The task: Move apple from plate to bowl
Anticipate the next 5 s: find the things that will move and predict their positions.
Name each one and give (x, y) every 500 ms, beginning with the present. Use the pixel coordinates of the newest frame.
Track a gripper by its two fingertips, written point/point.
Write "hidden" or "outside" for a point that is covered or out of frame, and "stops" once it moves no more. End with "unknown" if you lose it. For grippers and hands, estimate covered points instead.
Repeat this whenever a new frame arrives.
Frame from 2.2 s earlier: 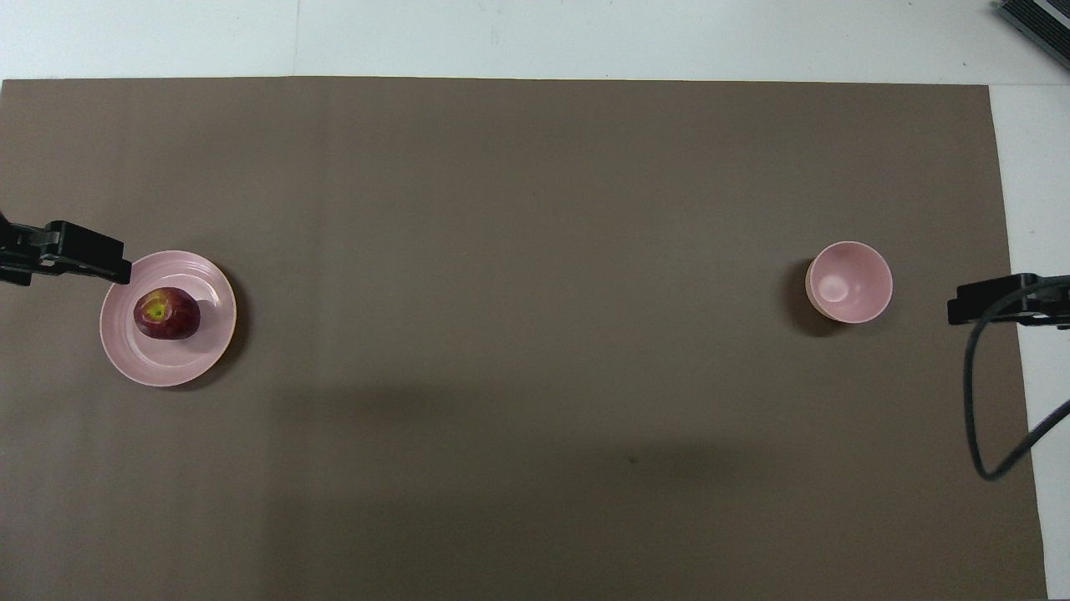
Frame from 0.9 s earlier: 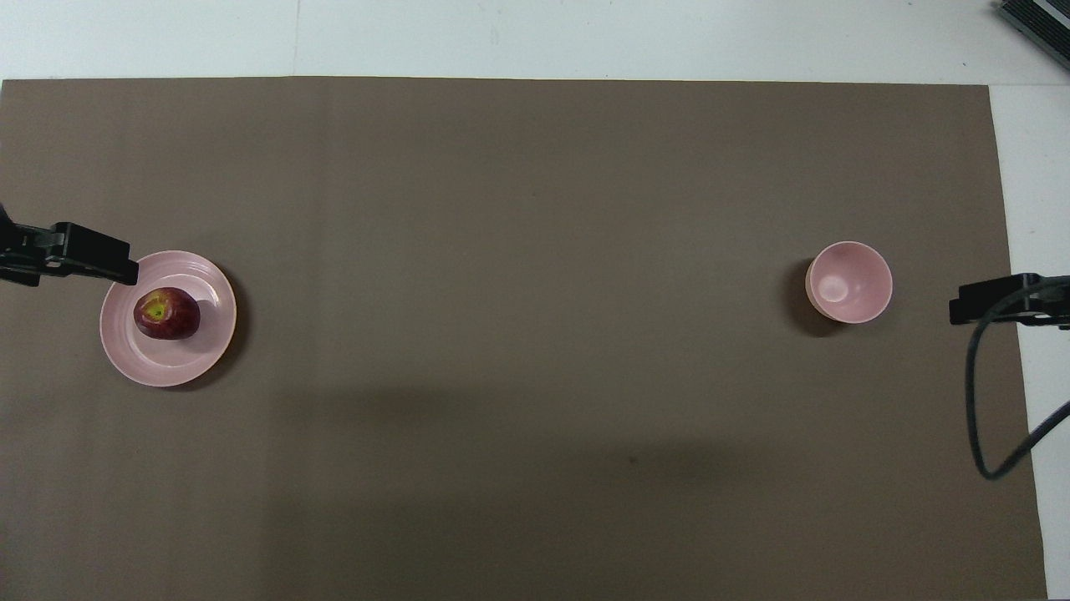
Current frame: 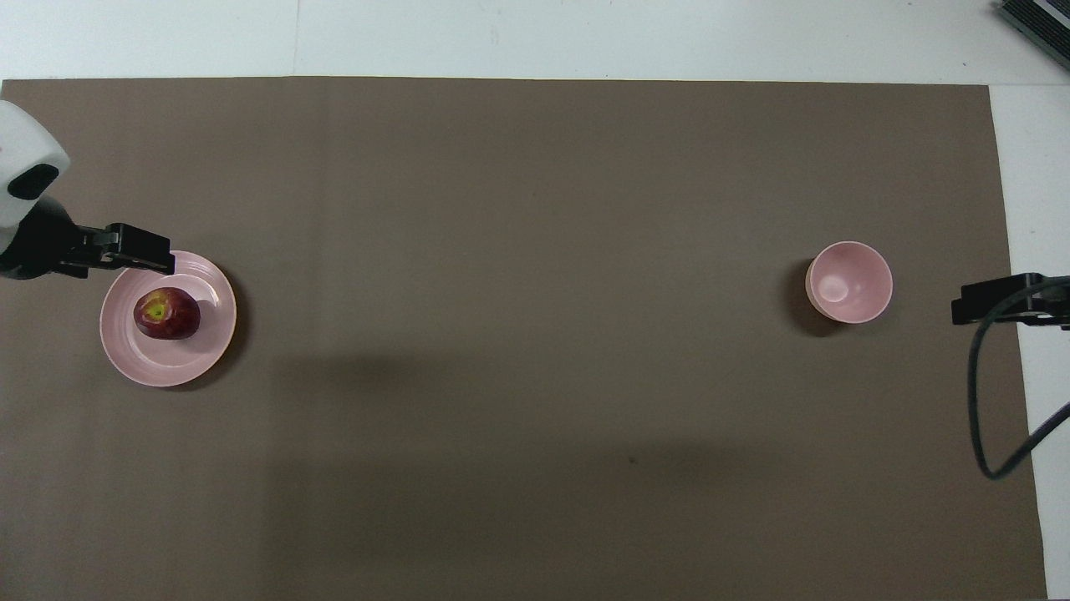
red apple: (166, 312) (166, 312) (166, 312) (166, 312) (166, 312) (166, 306) (169, 291) (231, 269) (325, 264) (431, 268) (527, 270)
robot's left gripper: (166, 264)/(83, 267) (174, 276)/(100, 282) (176, 281)/(108, 284) (187, 293)/(126, 296) (198, 310)/(142, 313) (194, 307)/(144, 309) (196, 282)/(144, 291) (263, 263)/(211, 266) (342, 253)/(294, 263) (462, 252)/(423, 285) (549, 237)/(520, 289)
robot's right gripper: (1055, 317)/(957, 312) (1056, 317)/(957, 312) (1056, 317)/(957, 312) (1056, 318)/(957, 312) (1057, 318)/(958, 312) (1056, 318)/(958, 312) (1056, 318)/(958, 312) (1033, 319)/(940, 324) (928, 313)/(862, 320) (841, 299)/(793, 305) (781, 294)/(751, 297)

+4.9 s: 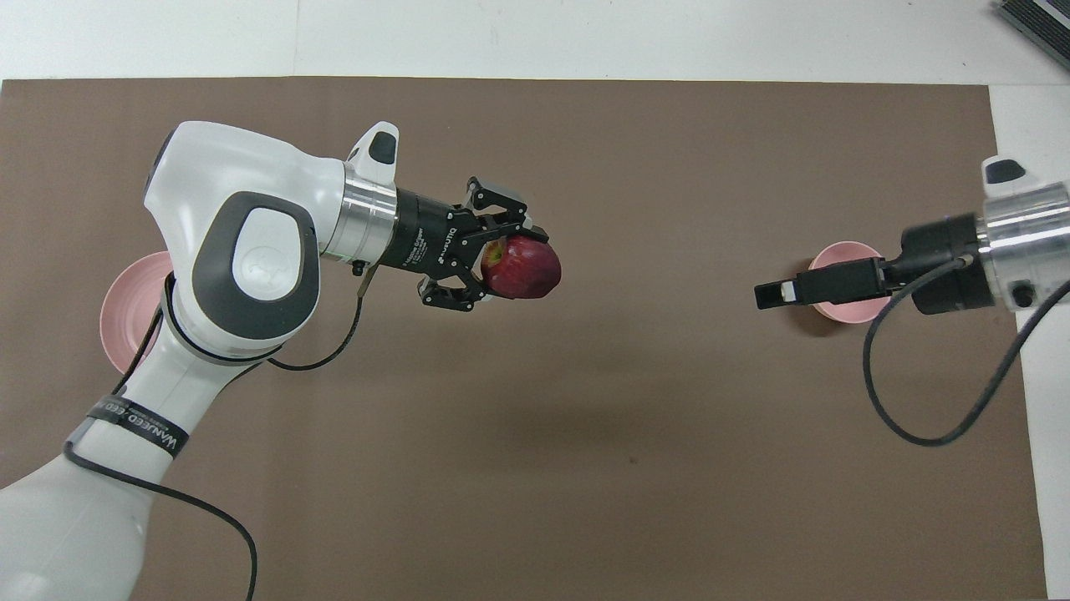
red apple: (520, 267) (590, 290) (658, 348) (696, 354) (725, 361) (740, 371) (747, 379) (751, 378) (756, 377) (797, 355) (847, 309)
robot's left gripper: (543, 237)/(513, 288) (609, 255)/(581, 313) (683, 316)/(647, 373) (728, 312)/(697, 374) (742, 319)/(712, 383) (770, 341)/(738, 404) (770, 342)/(739, 405) (772, 336)/(735, 409) (735, 316)/(693, 387) (652, 282)/(604, 339) (523, 253)/(474, 309)
robot's right gripper: (788, 295)/(756, 297) (733, 297)/(715, 297) (715, 322)/(704, 317) (732, 355)/(730, 353) (738, 363)/(739, 364) (736, 370)/(737, 373) (733, 372)/(733, 374) (734, 374)/(732, 377) (743, 374)/(736, 379) (794, 349)/(773, 360) (858, 302)/(818, 326)

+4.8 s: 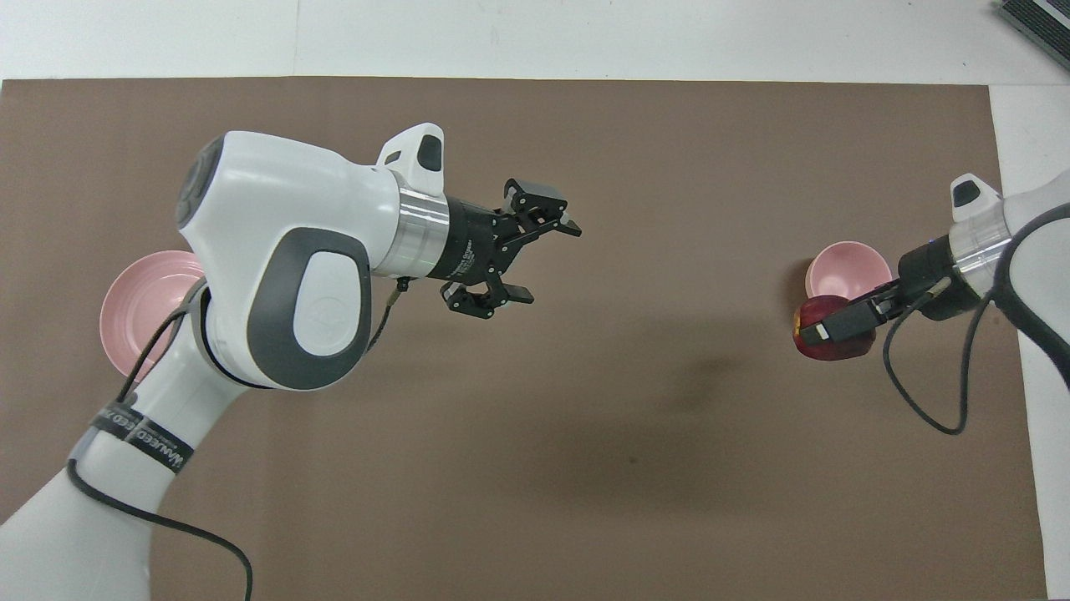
red apple: (834, 327) (868, 281) (859, 261) (851, 258) (846, 269) (846, 272) (846, 272) (846, 273) (849, 280) (854, 287) (854, 287)
robot's left gripper: (577, 230)/(534, 292) (440, 308)/(378, 350) (373, 321)/(306, 360) (313, 290)/(250, 337) (203, 268)/(128, 299) (149, 275)/(68, 286) (123, 275)/(35, 285) (117, 285)/(27, 294) (121, 316)/(25, 323) stops
robot's right gripper: (833, 320)/(801, 338) (882, 264)/(840, 299) (873, 222)/(836, 266) (862, 233)/(830, 276) (859, 243)/(827, 285) (857, 246)/(826, 287) (855, 247)/(823, 287) (854, 248)/(821, 288) (858, 242)/(821, 286) (883, 227)/(830, 262) (917, 251)/(842, 264)

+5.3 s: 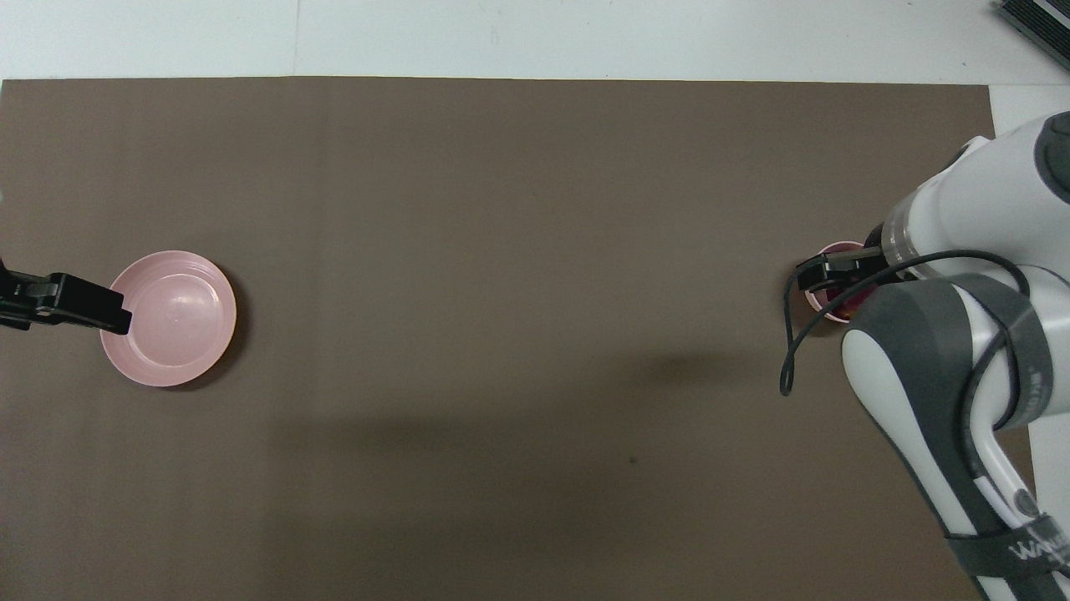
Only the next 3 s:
robot's left gripper: (119, 323)/(25, 319) (113, 302)/(18, 300) stops
robot's right gripper: (889, 277)/(811, 284) (955, 309)/(865, 307) outside/(1017, 328) outside/(1011, 334) outside/(1005, 327) stops

